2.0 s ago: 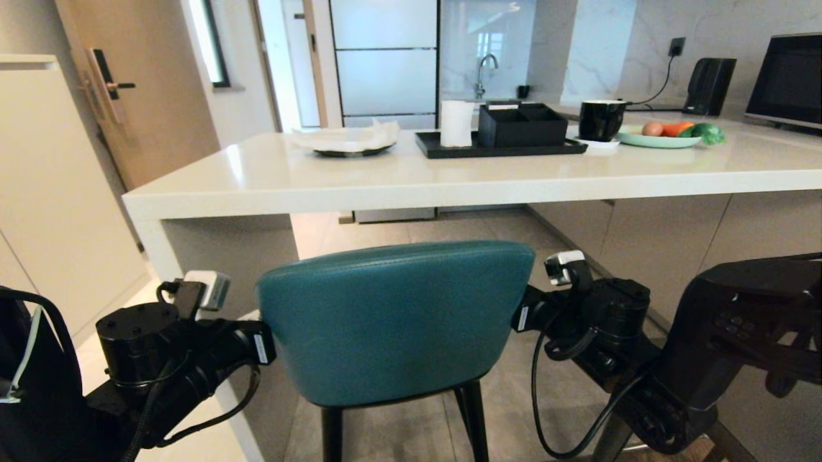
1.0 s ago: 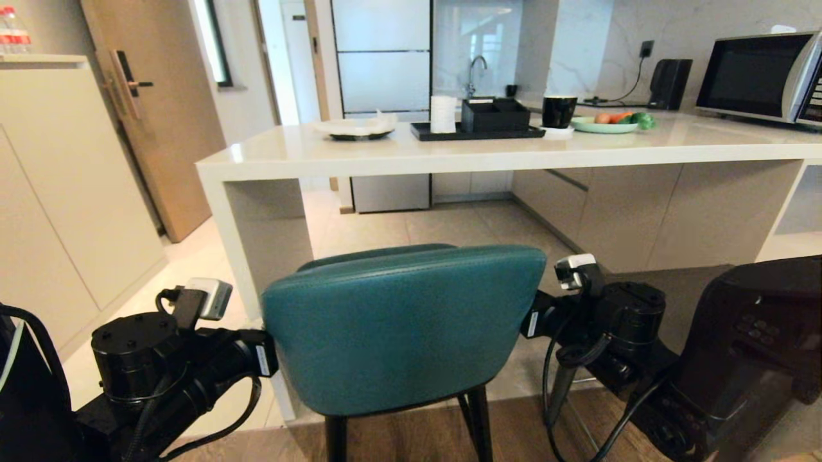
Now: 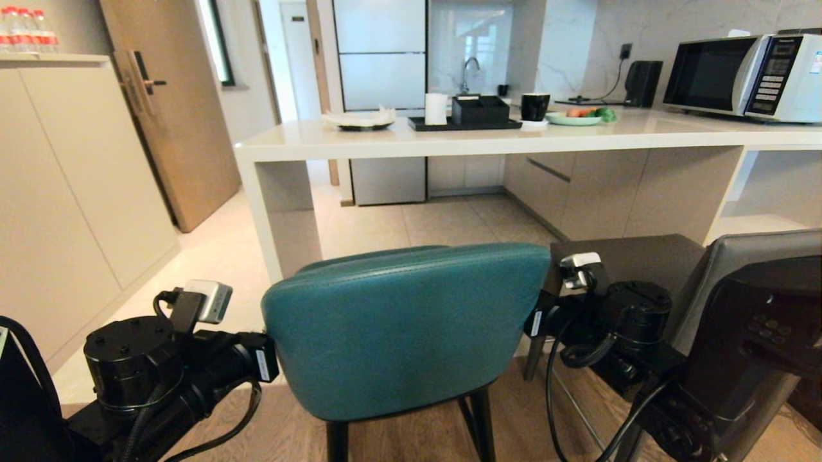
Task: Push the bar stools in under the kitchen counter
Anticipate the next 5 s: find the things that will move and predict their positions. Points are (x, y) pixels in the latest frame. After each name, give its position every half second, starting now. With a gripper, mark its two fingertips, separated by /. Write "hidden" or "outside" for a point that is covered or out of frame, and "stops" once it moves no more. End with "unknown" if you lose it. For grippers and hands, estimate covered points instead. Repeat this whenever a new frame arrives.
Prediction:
robot's left gripper: (302, 312)/(304, 312) (284, 302)/(286, 302) (222, 313)/(224, 313) (158, 295)/(160, 295) (46, 258)/(48, 258) outside outside outside outside outside outside
robot's right gripper: (500, 272)/(501, 272) (507, 277)/(508, 277) (571, 270)/(572, 270) (633, 251)/(634, 251) (788, 176)/(789, 176) outside outside outside outside outside outside

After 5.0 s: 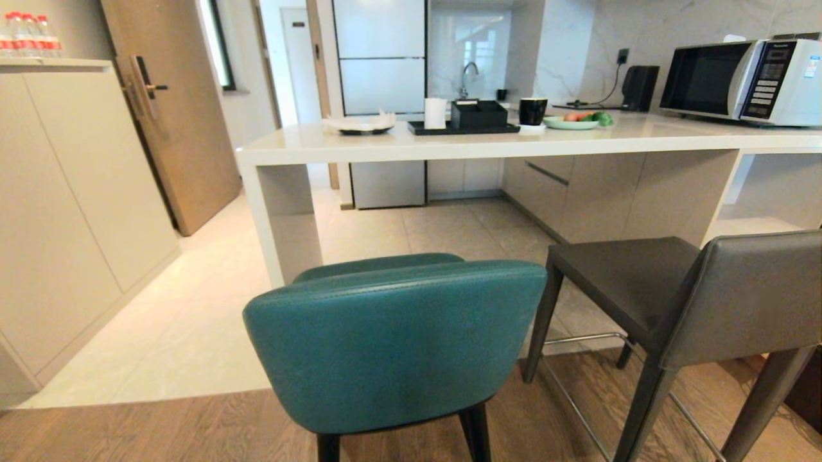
teal bar stool: (394, 352) (394, 352) (399, 343) (404, 335) (403, 336) (355, 336) (298, 336) (241, 336) (190, 336) (154, 334) (138, 336)
grey bar stool: (687, 326) (687, 326) (683, 320) (681, 317) (685, 321) (675, 323) (644, 325) (613, 326) (580, 327) (540, 328) (520, 329)

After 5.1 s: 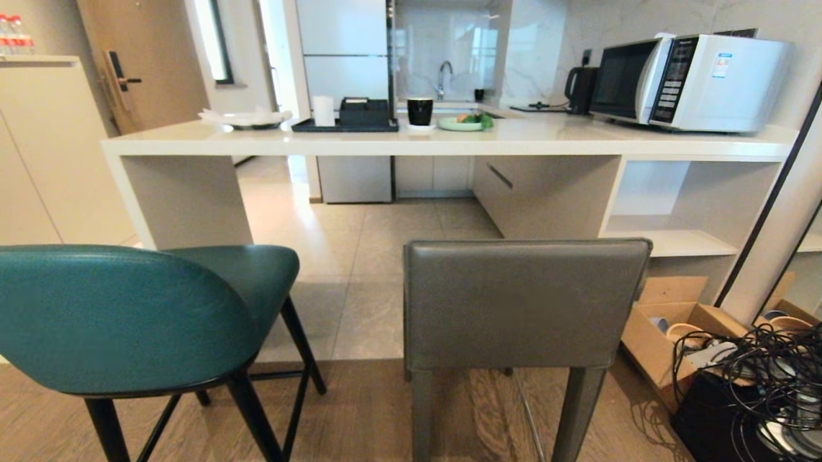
teal bar stool: (137, 336) (130, 355) (125, 364) (114, 364) (101, 364) stops
grey bar stool: (520, 330) (533, 346) (538, 354) (503, 354) (460, 354) (451, 354) stops
robot's left gripper: outside outside outside outside outside outside (4, 457)/(8, 458) (170, 312)/(172, 312) (290, 294)/(293, 295) (305, 309)/(307, 309) (311, 300)/(313, 300)
robot's right gripper: outside outside outside outside outside outside outside (711, 286)/(712, 286) (602, 264)/(604, 263) (568, 288)/(569, 287) (557, 294)/(558, 294)

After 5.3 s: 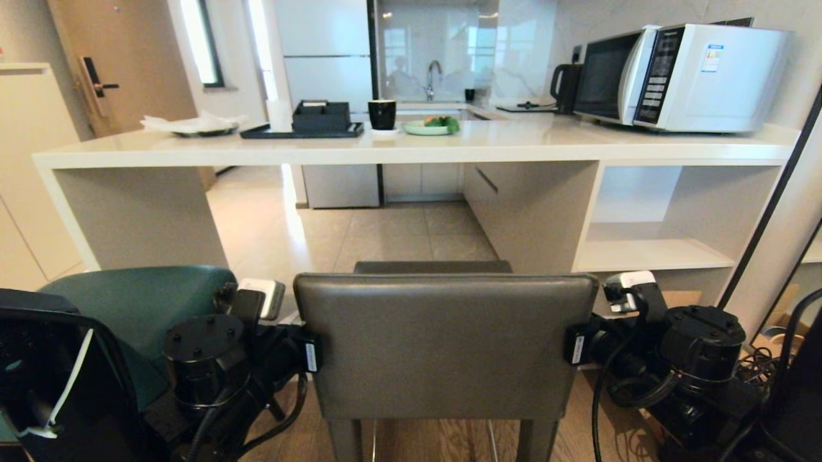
grey bar stool: (444, 353) (443, 350) (438, 344) (436, 339) (433, 333) (433, 327) (435, 324) (435, 321) (433, 319) (436, 320) (448, 320)
robot's left gripper: (316, 302)/(318, 302) (329, 314)/(331, 315) (342, 313)/(344, 313) (331, 289)/(332, 289) (334, 293)/(336, 294) (342, 289)/(343, 289) (338, 273)/(339, 273) (334, 256)/(335, 257) (331, 248)/(332, 249) (347, 261)/(349, 262) (365, 270)/(367, 271)
robot's right gripper: (554, 295)/(555, 295) (541, 277)/(542, 277) (533, 273)/(534, 273) (530, 277)/(531, 276) (519, 258)/(520, 258) (510, 248)/(511, 248) (517, 252)/(518, 252) (515, 257)/(515, 257) (514, 259)/(515, 259) (516, 259)/(517, 258) (527, 261)/(528, 261)

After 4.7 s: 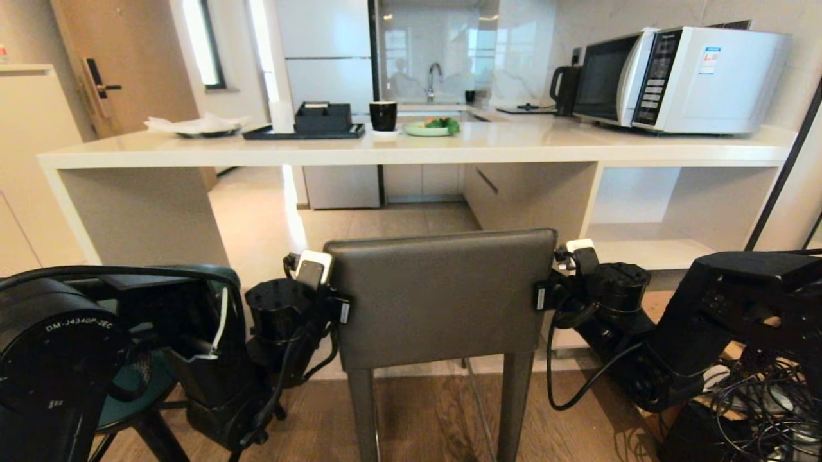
teal bar stool: (98, 363) (98, 363) (98, 363) (96, 365) (89, 376) (78, 392) (73, 404) (67, 416) stops
robot's left gripper: (354, 275)/(356, 275) (369, 268)/(371, 268) (353, 255)/(355, 255) (355, 264)/(357, 265) (348, 260)/(350, 261) (346, 257)/(348, 258) (353, 255)/(354, 256) (359, 257)/(361, 257) (362, 257)/(364, 258) (350, 276)/(352, 276) (307, 261)/(308, 261)
robot's right gripper: (520, 259)/(521, 258) (529, 263)/(530, 263) (523, 265)/(524, 265) (519, 261)/(520, 261) (515, 259)/(515, 259) (513, 259)/(514, 259) (514, 259)/(515, 258) (519, 257)/(520, 257) (529, 259)/(530, 258) (544, 253)/(545, 253) (579, 253)/(580, 253)

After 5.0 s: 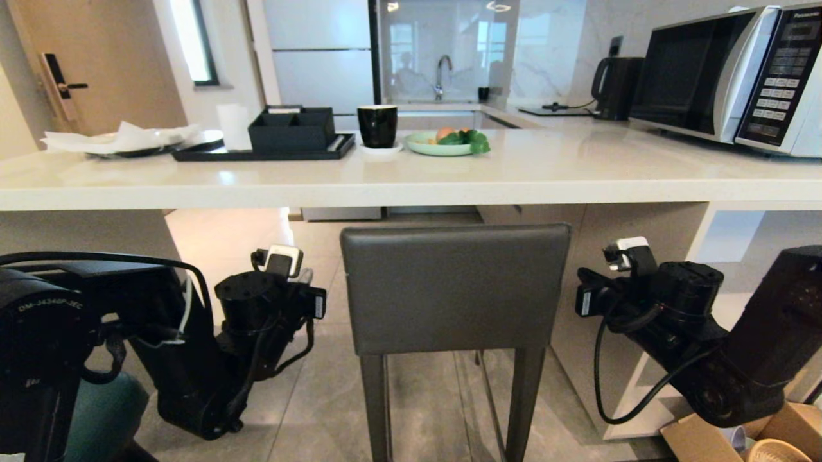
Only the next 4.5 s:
robot's left gripper: (307, 261)/(308, 261) (260, 257)/(263, 257) (125, 230)/(128, 230) outside outside outside outside outside outside outside
robot's right gripper: (579, 253)/(580, 253) (644, 250)/(645, 249) outside outside outside outside outside stops

